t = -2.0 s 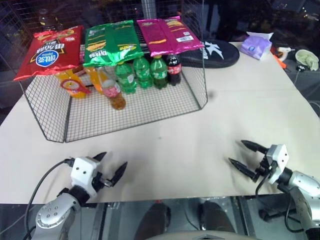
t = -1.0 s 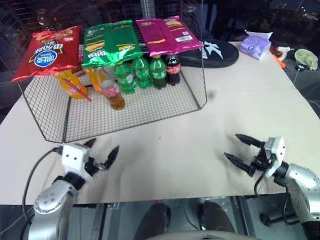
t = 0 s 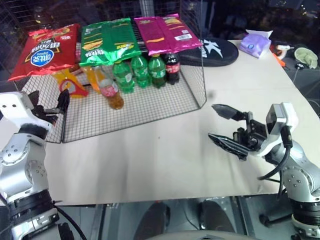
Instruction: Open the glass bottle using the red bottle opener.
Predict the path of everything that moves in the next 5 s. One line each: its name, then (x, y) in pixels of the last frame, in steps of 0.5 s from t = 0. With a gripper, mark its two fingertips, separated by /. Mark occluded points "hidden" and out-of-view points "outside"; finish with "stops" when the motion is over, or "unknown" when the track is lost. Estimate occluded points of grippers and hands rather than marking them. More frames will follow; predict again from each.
red bottle opener: (74, 88) (84, 83) (79, 84) (73, 86) (69, 83) (71, 85) (70, 82) (72, 80) (72, 83) (88, 92) (135, 102)
glass bottle with red label: (109, 89) (118, 86) (113, 87) (109, 87) stops
left gripper: (39, 91)/(67, 89) (62, 82)/(79, 83) (66, 84)/(81, 85) (65, 86)/(78, 86) (59, 85)/(74, 85) (62, 83)/(76, 83) (68, 83)/(73, 83) (71, 82)/(74, 82) (70, 86)/(73, 86) (85, 95)/(89, 95) (131, 105)/(134, 106)
right gripper: (211, 106)/(208, 134) (207, 106)/(202, 134) (207, 107)/(201, 135) (207, 109)/(201, 136) (208, 113)/(202, 139) (209, 115)/(202, 141) (208, 117)/(200, 143) (207, 117)/(200, 144) (207, 118)/(199, 145) (206, 117)/(198, 142) (198, 114)/(190, 134)

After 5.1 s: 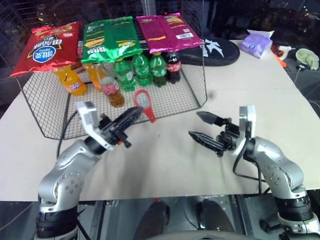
red bottle opener: (145, 104) (164, 109) (175, 111) (177, 112) (190, 109) (226, 97) (225, 97) (222, 100) (220, 103) (217, 107) (217, 107)
left gripper: (141, 106)/(143, 108) (158, 110)/(161, 111) (168, 111)/(171, 113) (166, 109)/(169, 113) (152, 102)/(160, 109) (114, 88)/(133, 93) (98, 78)/(120, 82) (84, 83)/(108, 86) (88, 83)/(112, 85) (92, 83)/(115, 85) (95, 82)/(117, 83)
right gripper: (197, 113)/(189, 132) (180, 119)/(174, 132) (169, 128)/(165, 134) (171, 128)/(170, 130) (183, 122)/(182, 124) (220, 105)/(217, 107) (222, 103)/(219, 105) (219, 106)/(216, 108) (217, 109)/(214, 111) (214, 112)/(211, 114) (214, 113)/(211, 115)

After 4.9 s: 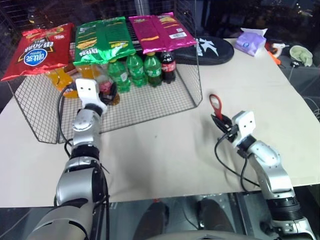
red bottle opener: (217, 107) (217, 107) (214, 99) (201, 93) (199, 94) (197, 94) (197, 95) (197, 95) (190, 95) (182, 95) (178, 94)
glass bottle with red label: (104, 87) (114, 89) (152, 101) (171, 110) stops
metal bottle cap: hidden (103, 64) (145, 77) (169, 89) (170, 91) (171, 92) (172, 92) (173, 92) (172, 93) stops
left gripper: (94, 80)/(115, 82) (103, 87)/(125, 89) (145, 97)/(164, 105) (166, 106)/(182, 116) (165, 103)/(182, 115) (165, 100)/(182, 114) (167, 92)/(185, 106) (169, 96)/(183, 104) stops
right gripper: (214, 113)/(211, 115) (214, 113)/(211, 115) (212, 104)/(209, 106) (202, 97)/(198, 101) (200, 98)/(197, 101) (198, 98)/(195, 101) (198, 98)/(194, 102) (198, 98)/(194, 102) (193, 97)/(190, 101) (187, 94)/(185, 100) (184, 92)/(182, 99)

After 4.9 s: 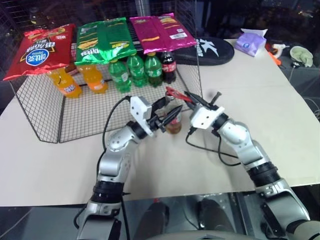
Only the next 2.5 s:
red bottle opener: (178, 94) (177, 94) (177, 92) (179, 87) (191, 75) (197, 76)
metal bottle cap: (170, 93) (169, 93) (171, 92) (177, 123) (201, 145) (201, 145)
right gripper: (185, 91)/(182, 98) (182, 92)/(181, 99) (183, 85)/(183, 92) (185, 74)/(186, 81) (199, 65)/(198, 72) (203, 69)/(202, 76)

